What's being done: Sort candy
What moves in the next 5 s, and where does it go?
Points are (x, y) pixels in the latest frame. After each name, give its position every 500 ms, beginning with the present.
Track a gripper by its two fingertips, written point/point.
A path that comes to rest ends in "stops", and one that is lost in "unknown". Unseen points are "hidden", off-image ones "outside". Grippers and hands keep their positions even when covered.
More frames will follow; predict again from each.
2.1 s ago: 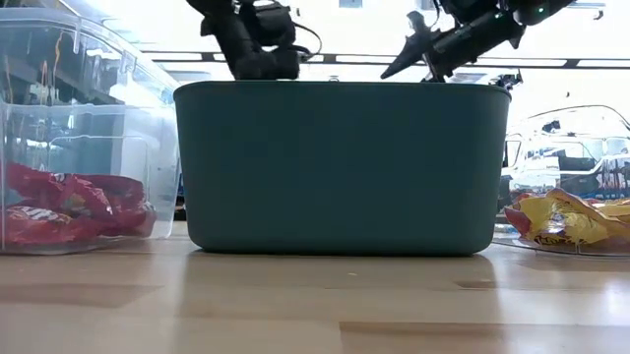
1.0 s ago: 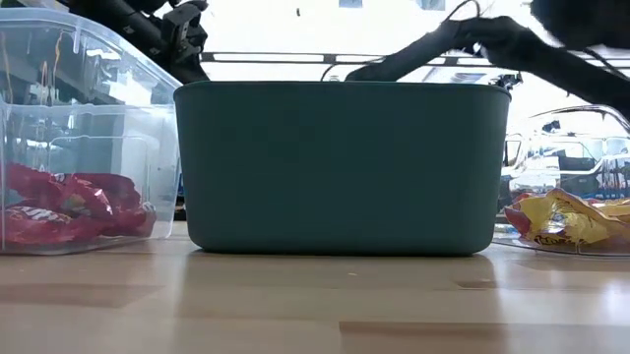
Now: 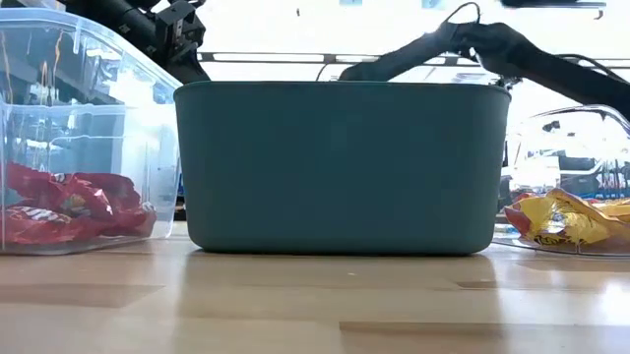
red candy packet: hidden hidden (304, 62) hidden hidden hidden (249, 40) (110, 28) (46, 75) (10, 139) (10, 138)
robot's left gripper: (218, 97)/(218, 97) (226, 90)/(227, 88) (250, 36)/(253, 15) (288, 20)/outside (304, 13)/outside outside (272, 28)/(272, 28) (122, 23)/(121, 23) (28, 59)/(24, 56) (91, 81)/(80, 63) (173, 101)/(177, 93)
robot's right gripper: (326, 203)/(326, 203) (303, 112)/(303, 112) (323, 57)/(323, 57) (336, 10)/(336, 10) outside outside outside/(348, 9) (389, 17)/(383, 34) (393, 35)/(389, 50) (441, 36)/(438, 55) outside/(426, 11)

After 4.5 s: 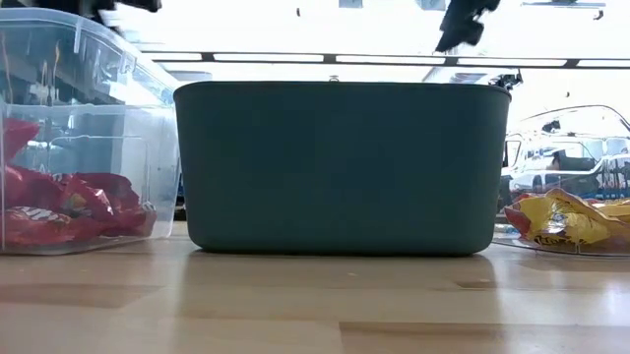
robot's left gripper: (91, 81)/(80, 63) (173, 101)/(177, 93) (126, 179)/(134, 180) (97, 215)/(107, 218) (127, 198)/(134, 200) (129, 213)/(132, 217) (145, 206)/(145, 207) (243, 73)/(243, 73) (320, 67)/(319, 63) (318, 69)/(315, 51) (305, 69)/(313, 52)
robot's right gripper: (441, 36)/(438, 55) outside/(426, 11) (418, 21)/(416, 39) (409, 30)/(409, 49) (409, 30)/(408, 48) (409, 30)/(408, 48) (414, 33)/(412, 51) (416, 28)/(414, 46) (421, 30)/(417, 48) (446, 45)/(445, 63) (481, 177)/(495, 181)

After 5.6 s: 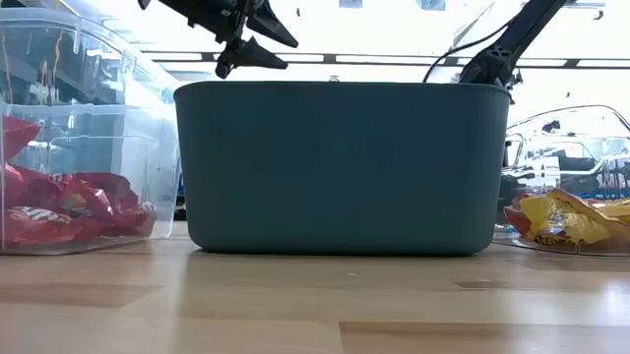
blue and silver candy packet: hidden hidden (415, 82) (395, 80) hidden hidden hidden hidden hidden hidden hidden
robot's left gripper: (288, 66)/(297, 47) (284, 61)/(295, 45) (267, 53)/(280, 42) (265, 57)/(278, 47) (258, 79)/(269, 70) (277, 53)/(282, 34) outside outside outside outside outside
robot's right gripper: (488, 233)/(504, 227) (482, 227)/(483, 227) (415, 89)/(415, 90) (402, 83)/(400, 86) (405, 16)/(392, 56) outside outside outside outside outside (381, 13)/(382, 15)

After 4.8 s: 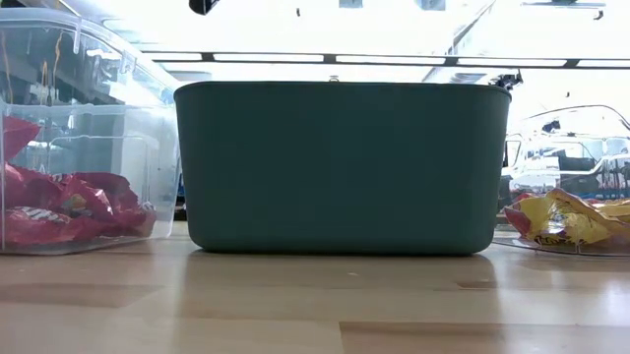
robot's right gripper: outside (362, 37)/(371, 55) outside outside outside outside outside outside outside outside outside

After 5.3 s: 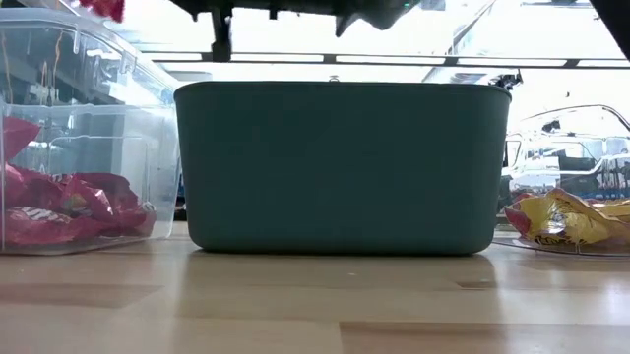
red Skittles packet: (101, 4) (64, 29) (94, 171) (107, 180) stops
robot's left gripper: outside outside outside outside outside outside outside outside outside (274, 9)/outside (269, 15)/outside
robot's right gripper: outside (76, 0)/(76, 0) outside/(92, 42) outside/(124, 18) (293, 63)/(298, 87) (466, 63)/(472, 88) (500, 131)/(523, 141) (502, 194)/(531, 195) (514, 238)/(543, 235) (518, 234)/(521, 234) (448, 140)/(448, 141)

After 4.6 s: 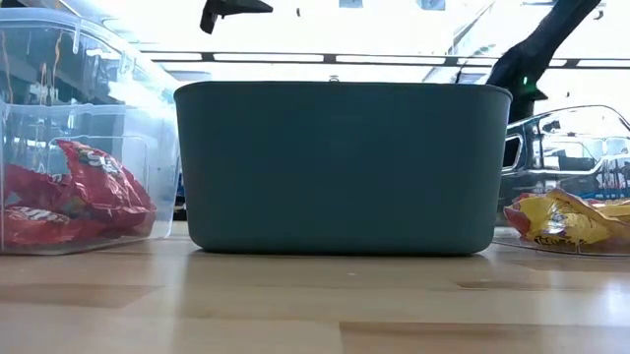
robot's left gripper: (274, 9)/outside (268, 17)/outside outside outside outside outside outside outside outside (324, 46)/(332, 21) (288, 67)/(304, 54)
robot's right gripper: (512, 225)/(515, 226) (444, 120)/(444, 120) (405, 65)/(404, 79) (406, 9)/(398, 58) outside/(416, 10) outside/(421, 5) outside/(420, 8) outside/(418, 11) outside/(413, 15) outside/(411, 14) (399, 4)/(408, 23)

